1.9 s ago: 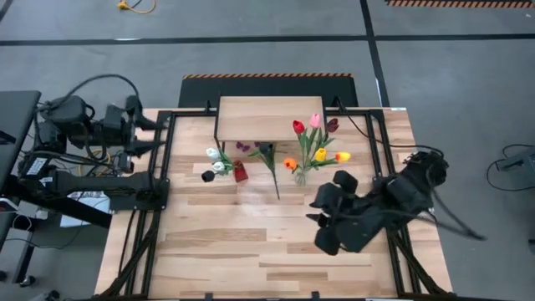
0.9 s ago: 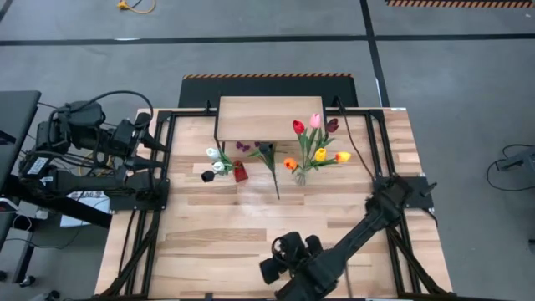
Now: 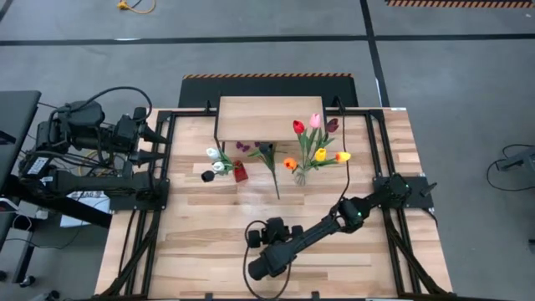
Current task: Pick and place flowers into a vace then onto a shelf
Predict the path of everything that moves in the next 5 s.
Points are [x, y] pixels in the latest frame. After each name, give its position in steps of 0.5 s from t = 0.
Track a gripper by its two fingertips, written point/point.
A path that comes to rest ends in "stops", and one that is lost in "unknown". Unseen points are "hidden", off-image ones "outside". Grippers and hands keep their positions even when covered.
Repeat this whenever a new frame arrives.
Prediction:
robot's right gripper: [271, 225]/[277, 225] [270, 222]/[276, 221] [267, 222]/[279, 220] [265, 217]/[277, 213] [264, 216]/[275, 214] [264, 220]/[275, 217] [263, 226]/[273, 221] [266, 214]/[275, 210] [263, 218]/[271, 211] [265, 218]/[274, 211] [275, 211]/[285, 206]

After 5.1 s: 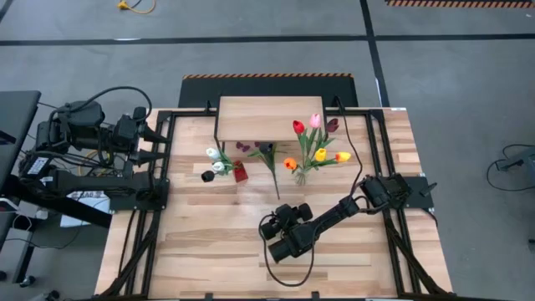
purple flower bunch: [262, 157] [262, 157] [262, 157] [262, 158] [261, 159] [260, 160] [259, 169] [259, 182] [259, 197] [259, 215] [257, 225]
robot's right gripper: [275, 210]/[285, 205] [275, 202]/[285, 197] [274, 195]/[284, 191] [273, 192]/[283, 189] [277, 191]/[279, 190] [279, 195]/[279, 194] [280, 200]/[280, 200] [281, 218]/[281, 218] [285, 249]/[285, 249] [292, 264]/[292, 264] [287, 269]/[287, 269]

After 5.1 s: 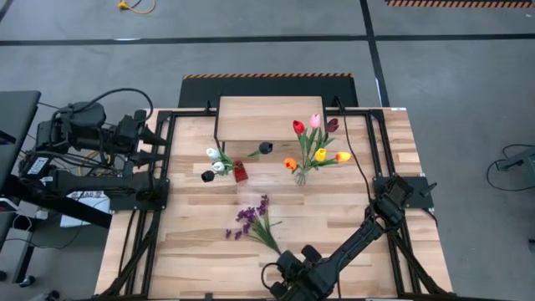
purple flower bunch: [257, 227] [257, 227] [257, 227] [257, 226] [257, 226] [257, 226] [255, 228] [246, 237] [223, 243] [201, 219] [179, 177]
robot's left gripper: [173, 145]/[171, 157] [173, 146]/[171, 157] [173, 146]/[171, 157] [172, 147]/[171, 158] [172, 147]/[171, 158] [172, 147]/[171, 158] [172, 147]/[171, 158] [171, 150]/[169, 161] [171, 155]/[168, 165] [170, 158]/[166, 169] [174, 150]/[169, 162]
robot's right gripper: [286, 269]/[286, 269] [284, 267]/[286, 263] [282, 271]/[288, 264] [280, 270]/[283, 265] [276, 259]/[283, 249] [284, 262]/[290, 253] [290, 255]/[291, 254] [282, 263]/[282, 263] [263, 264]/[263, 264] [247, 258]/[247, 258] [236, 202]/[236, 202]

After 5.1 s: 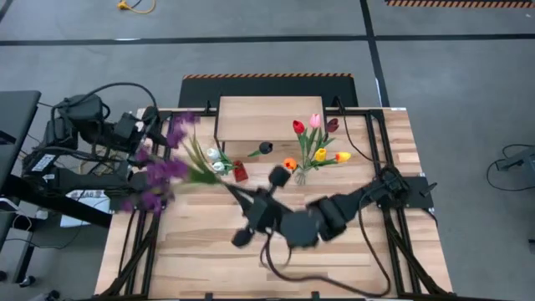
purple flower bunch: [175, 168] [170, 133] [166, 134] [164, 132] [167, 126] [152, 111] [142, 94] [167, 102] [188, 108] [208, 113] [220, 121]
robot's left gripper: [178, 149]/[173, 161] [202, 144]/[195, 157] [213, 145]/[206, 159] [214, 137]/[208, 151] [206, 132]/[201, 144] [191, 135]/[191, 135] [166, 108]/[166, 108] [194, 119]/[194, 119] [214, 138]/[214, 138] [223, 129]/[223, 129] [228, 134]/[228, 134]
robot's right gripper: [231, 189]/[231, 189] [218, 154]/[218, 154] [214, 150]/[214, 150] [214, 150]/[214, 150] [213, 152]/[214, 152] [216, 166]/[220, 158] [225, 196]/[229, 187] [271, 203]/[273, 192] [299, 221]/[298, 209] [311, 207]/[310, 195] [316, 192]/[316, 180]

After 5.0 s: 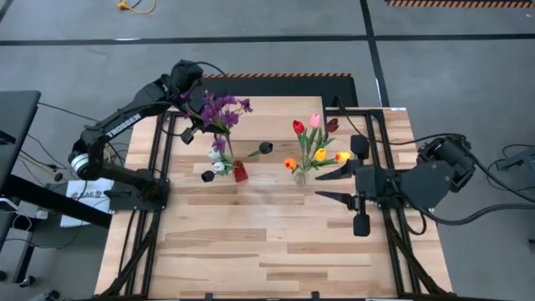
purple flower bunch: [220, 121] [228, 125] [229, 127] [232, 129] [234, 132] [236, 134] [238, 135] [239, 136] [241, 139] [242, 145] [241, 151]
robot's left gripper: [228, 134]/[228, 134] [234, 136]/[234, 136] [234, 138]/[234, 138] [238, 141]/[238, 141] [239, 143]/[239, 143] [240, 144]/[240, 144] [240, 147]/[240, 147] [243, 147]/[241, 149] [244, 146]/[241, 149] [244, 145]/[240, 149] [241, 149]/[237, 154]
robot's right gripper: [316, 192]/[316, 180] [315, 187]/[316, 175] [315, 185]/[316, 174] [315, 182]/[316, 171] [315, 181]/[317, 170] [315, 181]/[317, 170] [311, 174]/[313, 164] [310, 175]/[312, 165] stops

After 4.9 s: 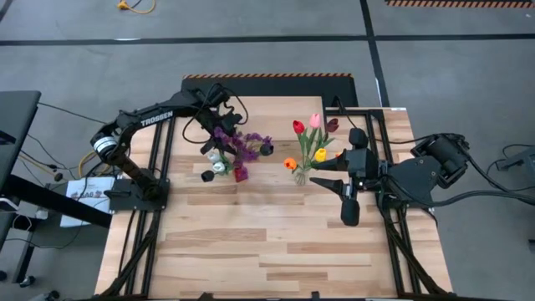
robot's left gripper: [242, 148]/[238, 153] [235, 150]/[232, 154] [225, 137]/[222, 143] [212, 113]/[211, 120] [188, 96]/[190, 103] [159, 127]/[160, 135] [153, 158]/[152, 167] [155, 200]/[148, 207] [148, 218]/[141, 224] [169, 180]/[166, 188] [194, 159]/[193, 166]
robot's right gripper: [310, 178]/[312, 168] [311, 181]/[312, 170] [311, 184]/[312, 173] [311, 180]/[312, 170] [310, 174]/[311, 163] [290, 162]/[292, 152] [286, 144]/[287, 136] [288, 130]/[291, 124] [297, 130]/[302, 125] [302, 137]/[306, 130] [348, 124]/[351, 115]

